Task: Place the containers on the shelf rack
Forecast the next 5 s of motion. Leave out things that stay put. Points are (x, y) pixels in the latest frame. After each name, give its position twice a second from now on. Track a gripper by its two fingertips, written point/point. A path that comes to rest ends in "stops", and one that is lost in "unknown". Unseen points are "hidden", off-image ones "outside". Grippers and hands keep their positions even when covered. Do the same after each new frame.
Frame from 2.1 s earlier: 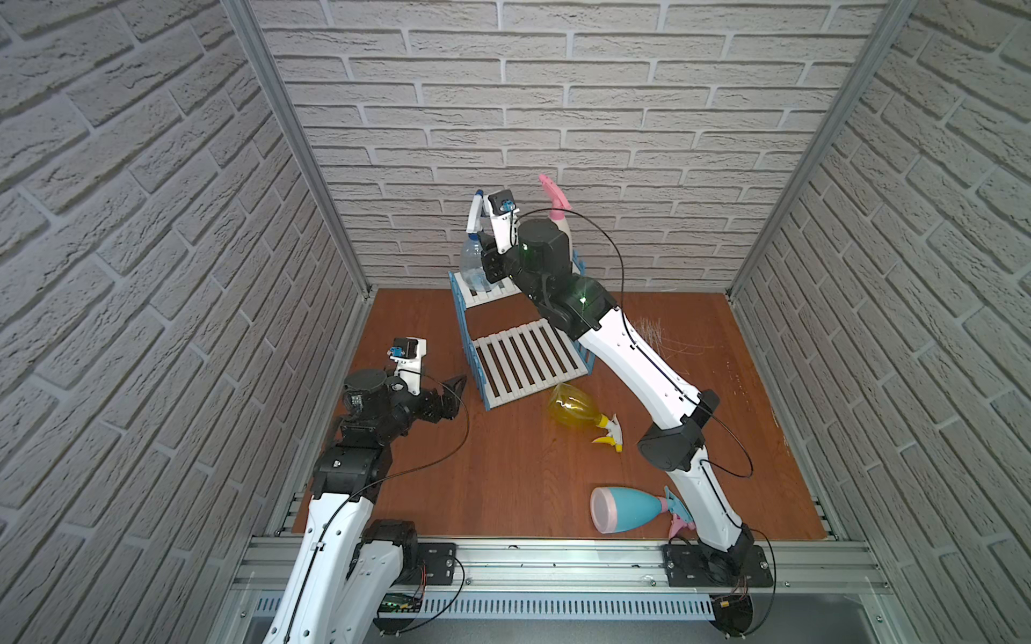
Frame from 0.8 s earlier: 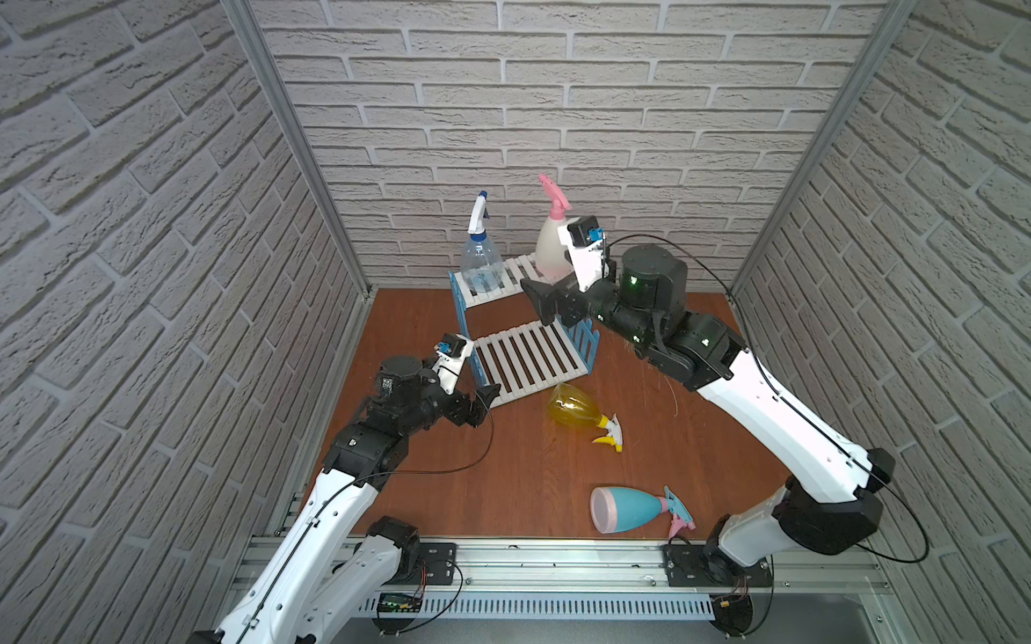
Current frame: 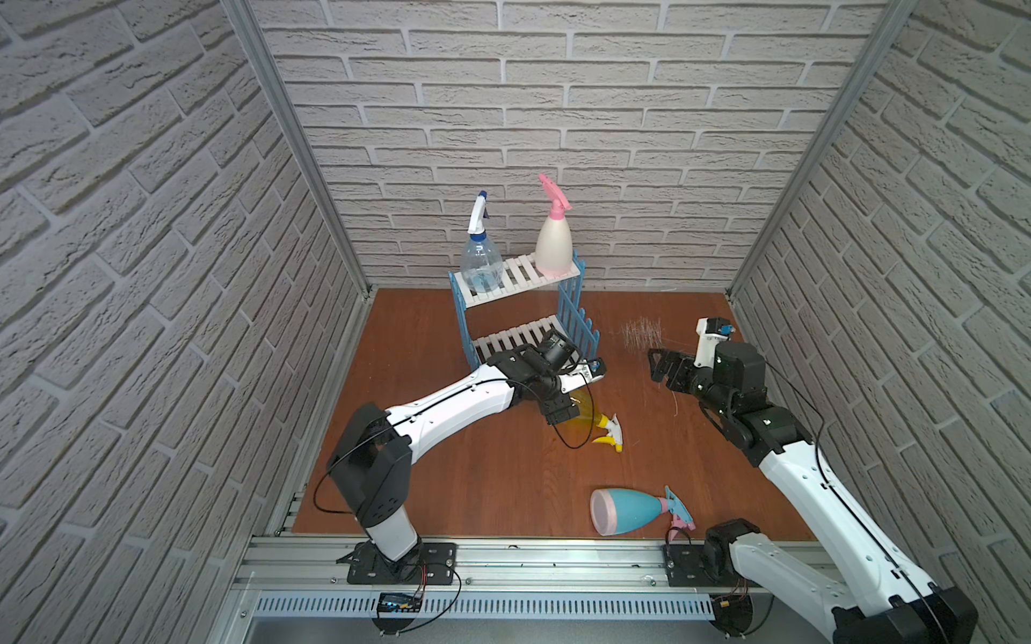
yellow spray bottle: (582, 412) (584, 413) (589, 413) (595, 414) (588, 393) (583, 377) (583, 372) (583, 372) (586, 373) (579, 385) (572, 407)
robot's left gripper: (560, 371)/(573, 411) (574, 381)/(579, 420) (579, 387)/(584, 425) (576, 399)/(578, 434) (562, 394)/(577, 426) (550, 377)/(578, 400) (558, 375)/(587, 398) (561, 374)/(590, 397) (548, 355)/(583, 374) (547, 337)/(572, 349) (572, 349)/(582, 363)
robot's right gripper: (648, 352)/(685, 360) (663, 357)/(694, 373) (668, 355)/(696, 373) (674, 356)/(701, 375) (678, 350)/(704, 371) (633, 338)/(649, 357) (616, 334)/(626, 346) (611, 335)/(614, 338) (616, 337)/(620, 339) (604, 336)/(607, 335) (590, 352)/(589, 350)

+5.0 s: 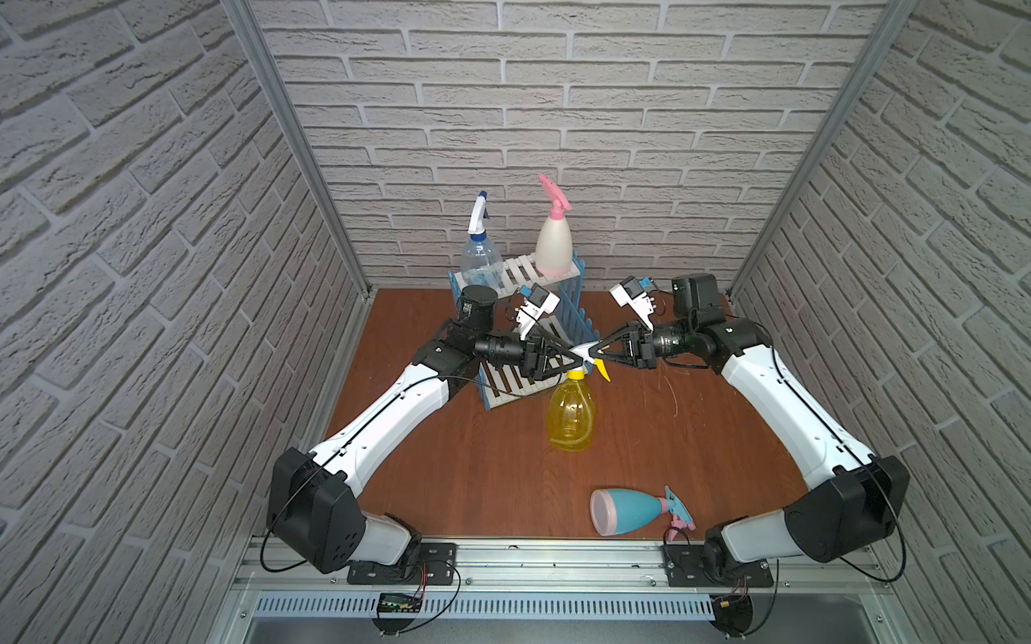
yellow spray bottle: (572, 409) (574, 417) (582, 425) (555, 405) (526, 384) (516, 374) (511, 370) stops
robot's left gripper: (573, 350)/(581, 363) (576, 364)/(578, 368) (578, 375)/(580, 377) (558, 367)/(564, 371) (518, 346)/(525, 347) (511, 337)/(518, 337) (503, 338)/(510, 338) (500, 338)/(510, 338) (492, 338)/(520, 339) (468, 330)/(513, 331) (453, 345)/(492, 354)
robot's right gripper: (590, 353)/(589, 351) (589, 361)/(588, 358) (591, 369)/(597, 356) (609, 362)/(633, 346) (635, 355)/(671, 347) (637, 352)/(673, 345) (634, 351)/(670, 345) (632, 351)/(667, 346) (632, 351)/(667, 346) (645, 346)/(681, 347) (642, 403)/(672, 431)

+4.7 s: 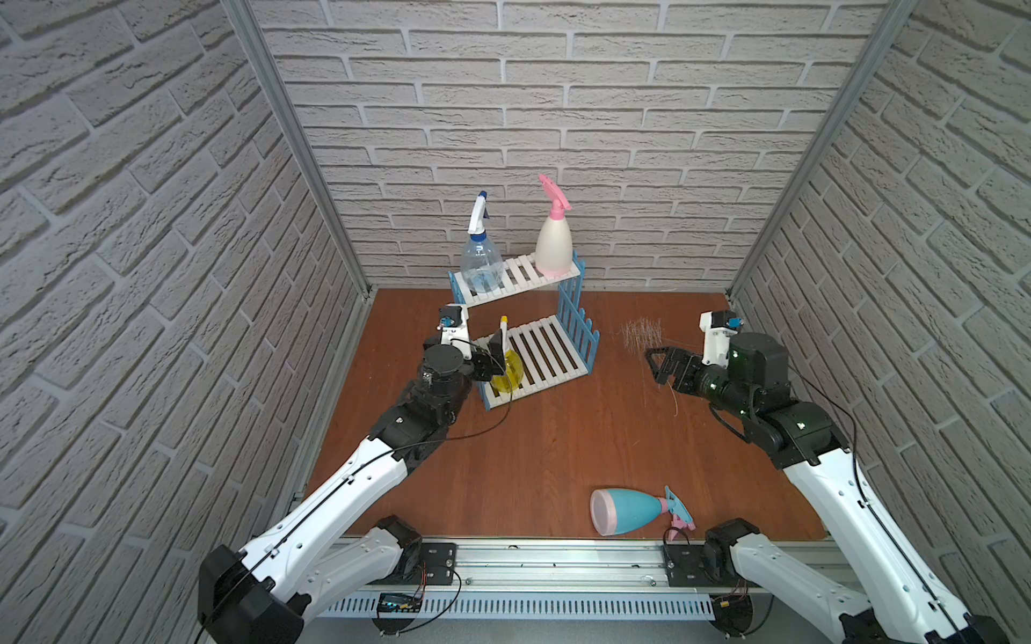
teal and pink spray bottle: (636, 510) (636, 510) (636, 510) (635, 510) (634, 509) (633, 509) (627, 508) (607, 459) (591, 434) (581, 419) (579, 415)
robot's left gripper: (454, 330)/(499, 332) (467, 358)/(502, 374) (480, 372)/(512, 394) (482, 374)/(513, 397) (483, 376)/(514, 398) (486, 378)/(516, 400) (504, 385)/(530, 409) (522, 361)/(553, 371) (527, 344)/(559, 346) (547, 370)/(566, 371) (560, 378)/(567, 379)
robot's right gripper: (646, 353)/(681, 362) (644, 425)/(674, 460) (656, 463)/(678, 501) (658, 481)/(673, 513) (657, 481)/(673, 511) (652, 486)/(667, 515) (647, 494)/(655, 508) (618, 428)/(629, 438) (565, 392)/(577, 388) (556, 391)/(566, 382) (556, 391)/(566, 383)

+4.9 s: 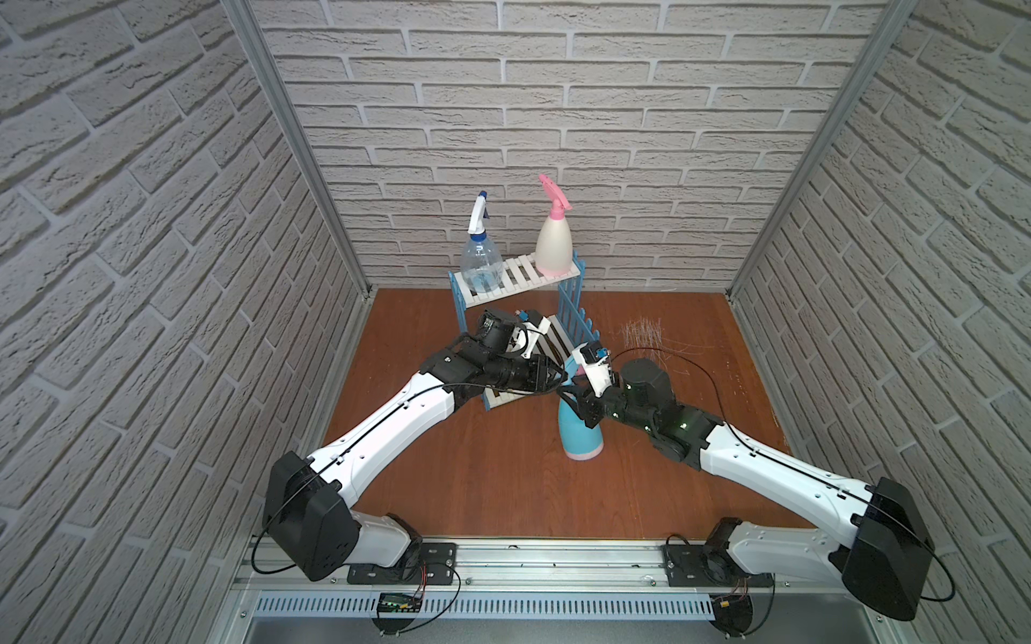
teal and pink spray bottle: (578, 415) (579, 413) (571, 401) (557, 370) (556, 354) (555, 349) stops
robot's left gripper: (557, 377)/(567, 378) (561, 378)/(567, 378) (553, 369)/(560, 370) (549, 341)/(557, 343) (551, 325)/(559, 326) (550, 327)/(558, 328) (548, 325)/(556, 326) (542, 323)/(564, 324) (536, 317)/(573, 319) (503, 315)/(546, 323) (382, 350)/(427, 339)
robot's right gripper: (556, 391)/(566, 383) (554, 393)/(571, 380) (566, 396)/(598, 374) (595, 378)/(635, 362) (601, 375)/(641, 362) (604, 374)/(644, 363) (604, 373)/(643, 364) (604, 375)/(643, 366) (604, 376)/(643, 368) (598, 380)/(635, 367) (627, 361)/(665, 356)

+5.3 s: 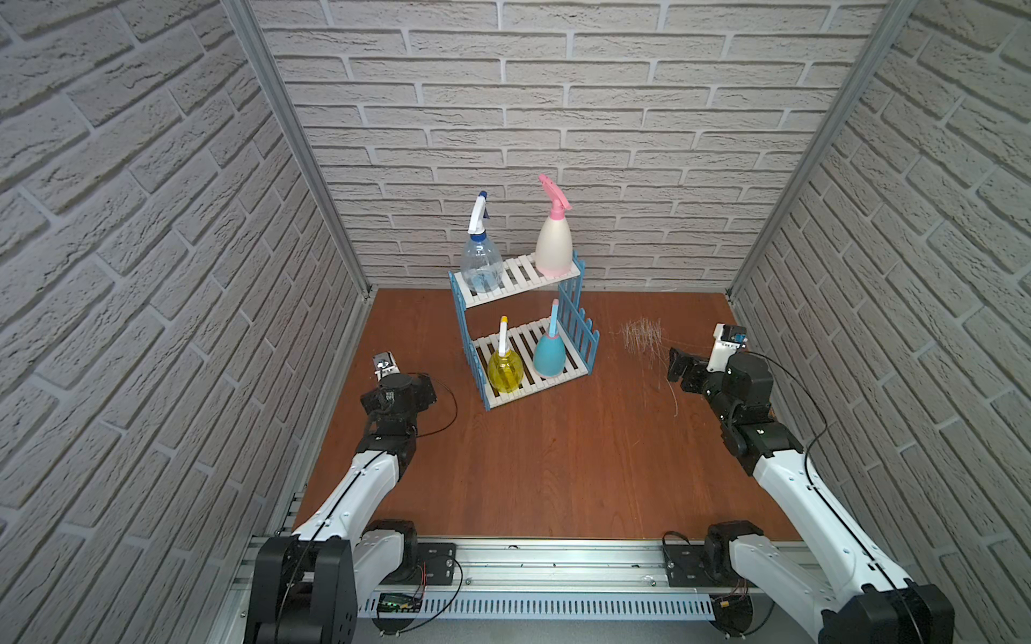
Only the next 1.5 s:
robot's right gripper: (670, 350)/(710, 357) (688, 364)/(727, 376) (685, 378)/(722, 389) (668, 373)/(703, 378)

